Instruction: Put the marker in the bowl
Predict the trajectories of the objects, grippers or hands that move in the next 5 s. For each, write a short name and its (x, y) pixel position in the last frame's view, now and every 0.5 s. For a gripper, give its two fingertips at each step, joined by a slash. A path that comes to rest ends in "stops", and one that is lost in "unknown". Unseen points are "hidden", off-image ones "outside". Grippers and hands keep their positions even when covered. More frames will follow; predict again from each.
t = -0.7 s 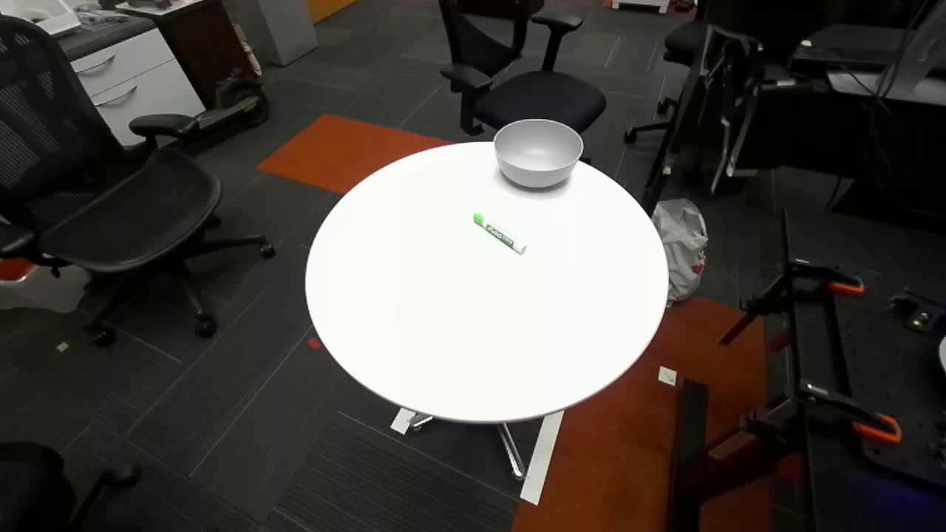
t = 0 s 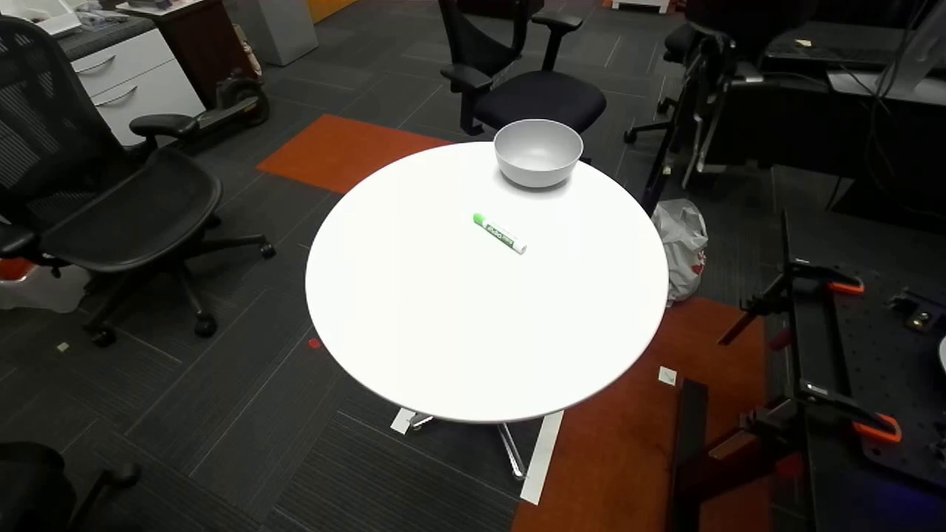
green and white marker: (500, 233) (500, 233) (500, 233) (500, 233) (500, 233) (500, 233) (500, 233) (500, 233) (497, 229) (492, 171) (521, 118)
gripper: (682, 125)/(694, 184) (589, 132)/(568, 174) (552, 163)/(519, 196) (538, 184)/(503, 214) (523, 194)/(488, 222) (512, 204)/(477, 230) (508, 205)/(473, 229) (499, 213)/(480, 226) (491, 220)/(484, 225) (469, 163)/(461, 168) (518, 59)/(508, 62)

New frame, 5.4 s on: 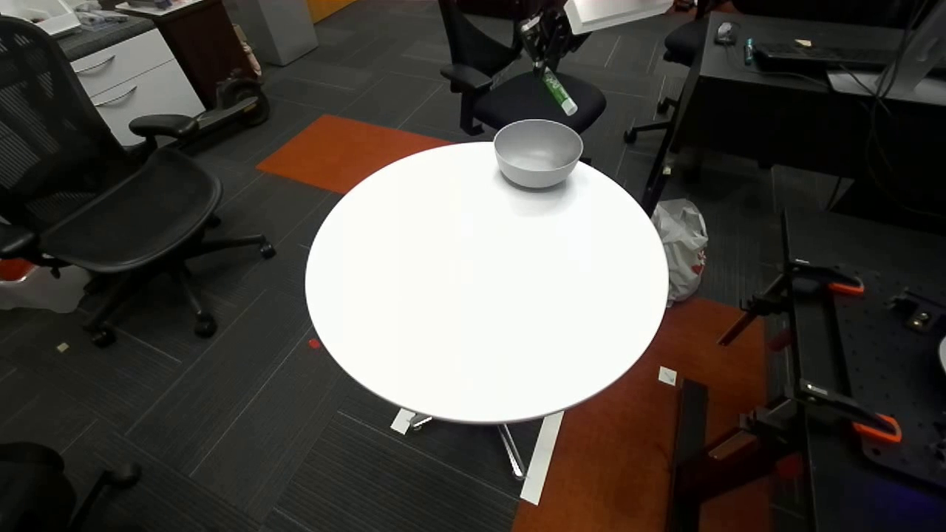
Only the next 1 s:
green and white marker: (557, 90) (557, 114) (540, 124)
gripper: (547, 69)/(538, 72) (550, 98)/(541, 101) (535, 108)/(523, 110)

